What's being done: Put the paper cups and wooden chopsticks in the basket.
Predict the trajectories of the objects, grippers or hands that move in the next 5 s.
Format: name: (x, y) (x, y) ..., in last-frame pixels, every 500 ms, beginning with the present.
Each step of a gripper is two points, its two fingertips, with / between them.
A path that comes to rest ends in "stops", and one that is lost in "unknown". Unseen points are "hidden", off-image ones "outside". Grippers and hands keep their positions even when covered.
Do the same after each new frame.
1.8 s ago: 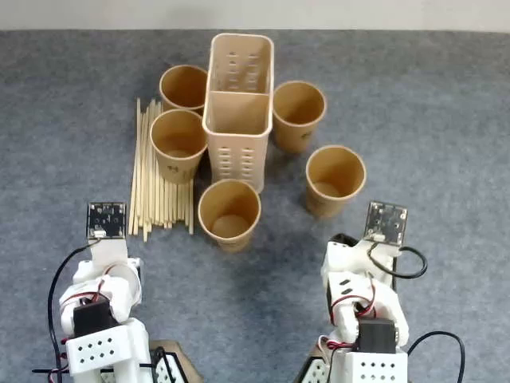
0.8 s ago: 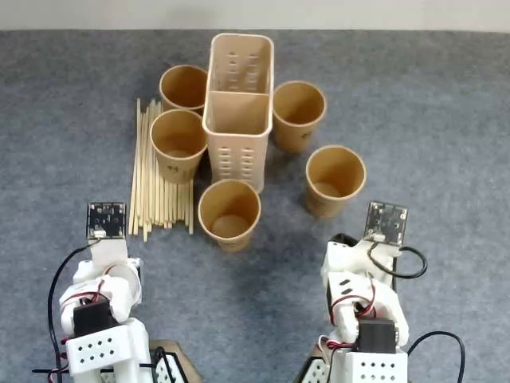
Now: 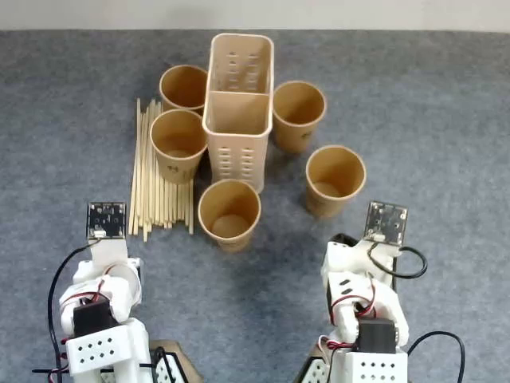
left gripper: (110, 267)/(116, 267) (110, 267)/(116, 267) (110, 267)/(116, 267) (110, 267)/(116, 267) (110, 267)/(117, 267) (111, 264)/(118, 264) (94, 238)/(102, 239) (101, 187)/(118, 188) (115, 131)/(142, 132) (127, 90)/(162, 93) (131, 112)/(163, 118)
right gripper: (368, 249)/(338, 238) (368, 249)/(338, 238) (368, 249)/(338, 238) (368, 249)/(338, 238) (367, 249)/(337, 239) (363, 252)/(330, 245) (367, 255)/(344, 255) (373, 223)/(350, 225) (378, 184)/(353, 185) (381, 153)/(355, 154) (376, 157)/(351, 160)

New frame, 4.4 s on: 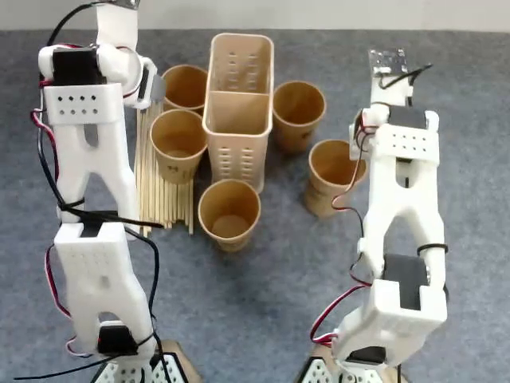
brown paper cup: (178, 145) (178, 145) (178, 145) (178, 145) (176, 145) (191, 123) (216, 85) (241, 48) (242, 73) stops
brown paper cup: (335, 177) (327, 179) (320, 182) (321, 182) (327, 182) (334, 168) (343, 145) (352, 122) (328, 124) (332, 94) (302, 61)
left gripper: (126, 86)/(162, 88) (130, 107)/(163, 113) (134, 129)/(164, 138) (140, 139)/(163, 147) (146, 141)/(160, 146) (162, 121)/(172, 125) (185, 87)/(194, 91) (207, 53)/(215, 56) (213, 77)/(221, 80) (207, 46)/(234, 40) (175, 25)/(211, 15)
right gripper: (382, 152)/(355, 153) (377, 156)/(352, 159) (372, 161)/(349, 164) (365, 168)/(345, 171) (357, 177)/(340, 179) (361, 167)/(346, 168) (372, 144)/(360, 145) (384, 121)/(375, 121) (361, 123)/(351, 123) (367, 94)/(358, 94) (338, 65)/(329, 66)

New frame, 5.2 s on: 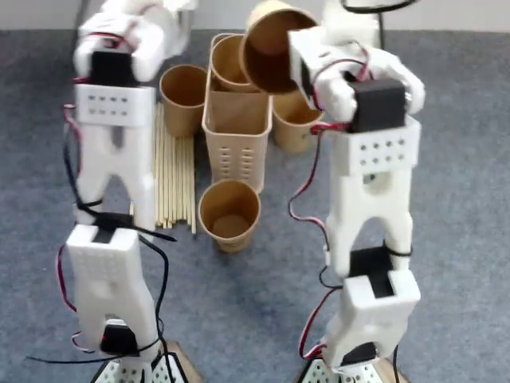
brown paper cup: (280, 48) (253, 62) (243, 56) (241, 65) stops
brown paper cup: (185, 99) (185, 99) (185, 99) (185, 99) (185, 99) (184, 93) (181, 81) (167, 56) (135, 38) (142, 34) (210, 36)
brown paper cup: (298, 116) (298, 116) (298, 116) (298, 116) (298, 116) (298, 116) (298, 116) (298, 116) (298, 116) (302, 111) (317, 78)
left gripper: (155, 20)/(193, 10) (81, 28)/(112, 18) (91, 44)/(121, 35) (105, 48)/(137, 40) (143, 70)/(175, 64) (158, 89)/(174, 89) (156, 81)/(165, 81) (140, 58)/(148, 57) (108, 42)/(115, 41) (113, 38)/(121, 37) (176, 38)/(184, 39)
right gripper: (317, 53)/(308, 54) (287, 64)/(277, 65) (279, 54)/(269, 56) (296, 49)/(268, 49) (357, 93)/(330, 93) (349, 96)/(324, 96) (343, 96)/(317, 96) (336, 100)/(310, 100) (326, 113)/(301, 116) (326, 116)/(310, 117) (347, 87)/(335, 87)

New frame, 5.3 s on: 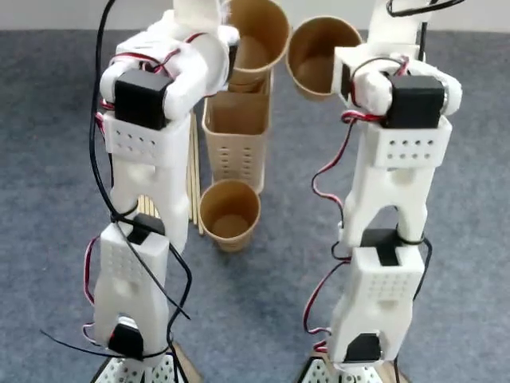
brown paper cup: (250, 37) (245, 40) (240, 56) (240, 61) stops
brown paper cup: (325, 57) (314, 58) (277, 30) (255, 30) (248, 43) (243, 51) (241, 57) stops
brown paper cup: (229, 215) (229, 215) (229, 215) (229, 215) (229, 215) (229, 215) (228, 215) (225, 215) (201, 209) (203, 143) (222, 40)
left gripper: (214, 38)/(222, 41) (215, 40)/(223, 41) (169, 24)/(196, 16) (140, 25)/(173, 15) (144, 70)/(177, 65) (161, 137)/(192, 144) (176, 185)/(203, 197) (189, 205)/(206, 212) (176, 196)/(184, 201) (176, 130)/(184, 135) (190, 38)/(198, 42)
right gripper: (360, 70)/(351, 69) (351, 67)/(341, 66) (315, 40)/(306, 40) (289, 40)/(280, 42) (297, 67)/(284, 69) (323, 100)/(303, 103) (341, 146)/(318, 149) (348, 212)/(327, 215) (345, 237)/(326, 240) (342, 242)/(323, 245) (338, 243)/(320, 247)

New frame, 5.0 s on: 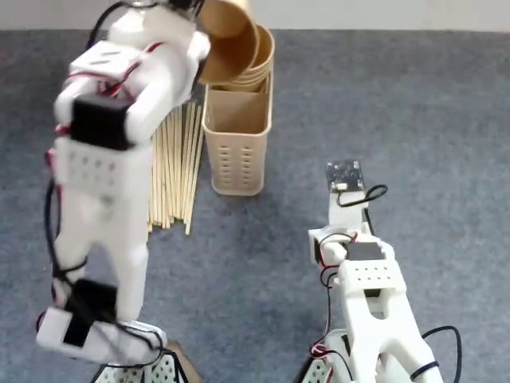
brown paper cup: (222, 40) (238, 44) (246, 49) (246, 45) (240, 51) stops
wooden chopstick: (157, 164) (157, 164) (157, 164) (157, 164) (157, 164) (157, 164) (157, 164) (157, 164) (158, 164) (160, 157) (157, 118)
wooden chopstick: (162, 164) (162, 164) (162, 164) (162, 164) (162, 164) (162, 164) (162, 164) (162, 164) (162, 164) (163, 157) (159, 118)
wooden chopstick: (167, 164) (167, 164) (167, 164) (167, 164) (167, 164) (167, 164) (167, 164) (167, 164) (167, 164) (166, 158) (162, 118)
left gripper: (190, 38)/(198, 42) (208, 43)/(216, 46) (217, 45)/(225, 47) (213, 49)/(237, 45) (208, 55)/(230, 56) (191, 57)/(216, 59) (133, 62)/(171, 57) (142, 114)/(174, 116) (151, 157)/(175, 163) (157, 156)/(169, 160) (154, 121)/(163, 125)
right gripper: (338, 243)/(320, 247) (338, 243)/(320, 247) (338, 243)/(320, 247) (338, 243)/(320, 247) (338, 243)/(320, 247) (338, 243)/(321, 246) (343, 241)/(323, 243) (355, 233)/(331, 227) (365, 227)/(337, 215) stops

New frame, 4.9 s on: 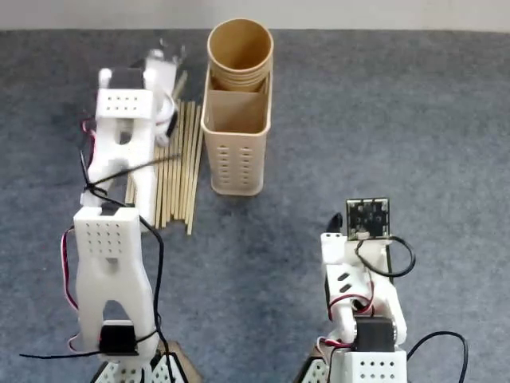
wooden chopstick: (156, 131) (161, 68) (222, 44) (242, 68) (209, 100) (224, 108) (226, 112) stops
wooden chopstick: (159, 131) (163, 68) (224, 44) (245, 68) (269, 84) (252, 117) hidden (250, 113) stops
wooden chopstick: (161, 131) (166, 67) (226, 41) (247, 62) (280, 83) (281, 92) hidden (292, 97) (278, 188) stops
left gripper: (153, 132)/(163, 136) (157, 74)/(167, 77) (218, 34)/(229, 36) (239, 43)/(251, 45) (237, 41)/(271, 32) (235, 40)/(268, 30) (271, 104)/(292, 126) (99, 81)/(121, 80) (104, 144)/(127, 147) (117, 161)/(137, 166) (127, 163)/(139, 168)

